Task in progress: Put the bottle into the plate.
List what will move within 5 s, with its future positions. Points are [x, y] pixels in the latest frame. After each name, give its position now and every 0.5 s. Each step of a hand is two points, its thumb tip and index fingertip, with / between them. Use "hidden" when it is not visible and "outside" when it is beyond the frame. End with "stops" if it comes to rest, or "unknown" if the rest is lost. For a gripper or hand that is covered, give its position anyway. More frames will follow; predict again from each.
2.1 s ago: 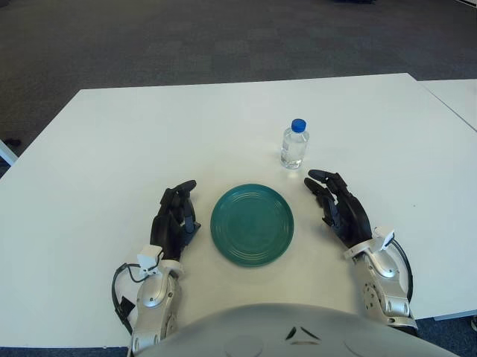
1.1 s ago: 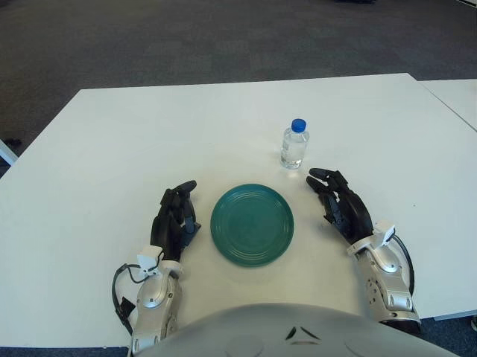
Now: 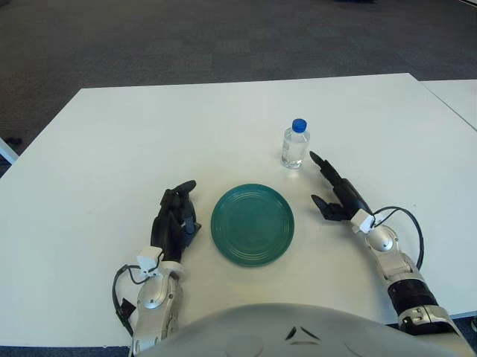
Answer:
left robot hand: [188, 201]/[195, 182] [188, 201]/[195, 183] [189, 202]/[195, 183] [187, 202]/[194, 183] [184, 202]/[191, 183] [181, 202]/[189, 183] [180, 203]/[186, 183] stops
right robot hand: [312, 196]/[311, 152] [302, 200]/[299, 155] [294, 200]/[289, 153] [296, 200]/[288, 154] [303, 198]/[291, 152] [311, 195]/[294, 150] [315, 193]/[297, 149] [322, 193]/[302, 150] [343, 188]/[326, 143] [350, 179]/[335, 136] [347, 165]/[333, 127]

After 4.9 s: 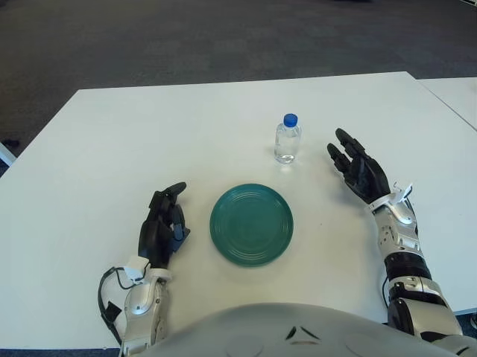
clear water bottle with blue cap: [288, 141] [288, 141] [288, 141] [285, 140] [282, 140] [272, 141] [266, 143] [262, 145] [261, 145] stops
left robot hand: [178, 205]/[185, 184] [178, 205]/[185, 184] [180, 203]/[186, 183] [183, 205]/[189, 185] [186, 206]/[191, 186] [190, 207]/[194, 188] [193, 209]/[196, 189] stops
right robot hand: [351, 168]/[337, 129] [333, 150]/[319, 118] [317, 144]/[304, 115] [307, 142]/[296, 115] [296, 141]/[287, 115] [284, 144]/[278, 120] [277, 151]/[273, 126] [274, 154]/[270, 130] [272, 155]/[269, 131] [272, 157]/[268, 133] [272, 159]/[267, 134]

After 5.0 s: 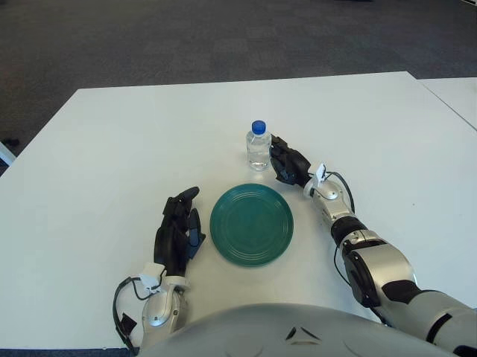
clear water bottle with blue cap: [259, 147] [259, 147] [259, 147] [259, 147] [259, 147] [259, 147] [259, 147] [257, 147] [254, 148] [252, 149] [249, 151]
right robot hand: [272, 159]/[267, 134] [271, 161]/[267, 134] [262, 164]/[269, 133] [262, 159]/[271, 141] [262, 158]/[274, 144] [263, 156]/[274, 143] [264, 162]/[269, 141] [262, 166]/[267, 141] [259, 170]/[264, 141] [257, 174]/[262, 142] [257, 177]/[259, 143]

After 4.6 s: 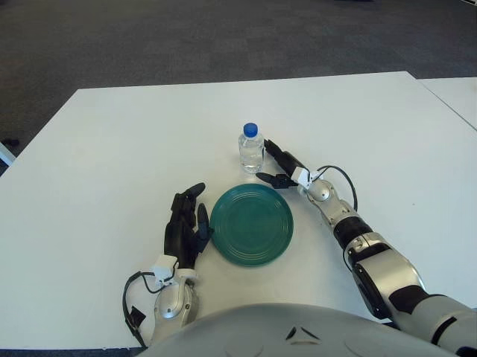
clear water bottle with blue cap: [251, 150] [248, 152] [246, 154] [243, 156] [237, 162] [231, 165] [229, 165] stops
left robot hand: [202, 204]/[204, 184] [202, 204]/[204, 184] [202, 203]/[204, 184] [203, 203]/[204, 184] [200, 201]/[201, 182] [200, 200]/[200, 181] [200, 199]/[197, 181] [200, 199]/[193, 181] [199, 191]/[183, 175] [205, 187]/[184, 170] [211, 182]/[186, 165]
right robot hand: [256, 175]/[262, 142] [257, 177]/[259, 144] [257, 180]/[256, 146] [257, 182]/[253, 147] [261, 190]/[250, 155] [258, 191]/[244, 157] [255, 190]/[243, 156] [253, 189]/[242, 154] [271, 167]/[263, 142] [275, 155]/[265, 137] [280, 163]/[264, 144]

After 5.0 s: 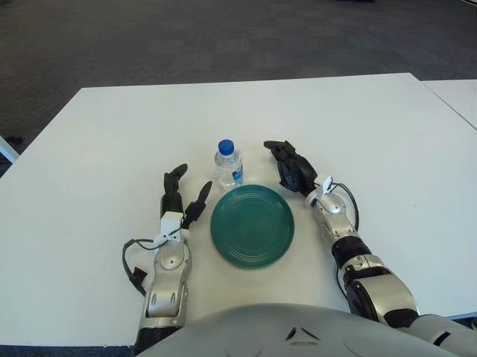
clear water bottle with blue cap: [227, 166] [227, 166] [227, 166] [227, 166] [227, 166] [229, 165] [229, 165] [229, 163] [233, 162] [236, 160] [239, 161]
left robot hand: [211, 182]/[186, 165] [222, 184]/[196, 162] [233, 187]/[205, 158] [236, 184]/[206, 152] [236, 181]/[207, 150] [237, 176]/[208, 150] [240, 172]/[214, 149] [242, 171]/[216, 148] [246, 169]/[221, 147] [250, 167]/[226, 146] [252, 167]/[233, 144]
right robot hand: [280, 163]/[264, 144] [279, 163]/[263, 144] [277, 164]/[262, 145] [274, 159]/[260, 142] [278, 157]/[263, 141] [300, 158]/[287, 140] [320, 163]/[309, 142] [321, 168]/[310, 147] [319, 170]/[307, 148] [317, 171]/[305, 149] [317, 173]/[307, 151]

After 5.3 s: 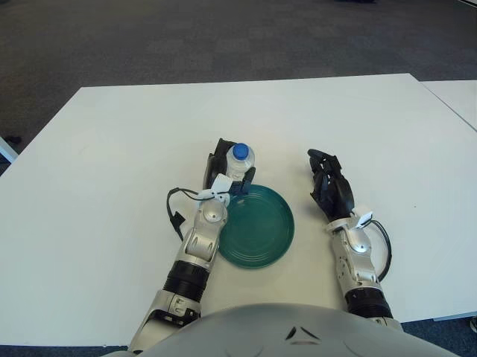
clear water bottle with blue cap: [240, 163] [240, 164] [243, 171] [251, 197] [249, 214] [252, 210] [254, 206] [257, 204] stops
round green plate: [251, 226] [251, 226] [251, 226] [251, 226] [253, 226] [251, 223] [250, 220] [250, 217] stops
left robot hand: [253, 168]/[238, 144] [255, 173]/[244, 146] [259, 182]/[250, 153] [266, 211]/[260, 177] [263, 226]/[256, 193] [266, 222]/[254, 189] [269, 217]/[252, 184] [269, 214]/[250, 178] [266, 213]/[247, 167] [244, 208]/[230, 162] [215, 201]/[207, 158]

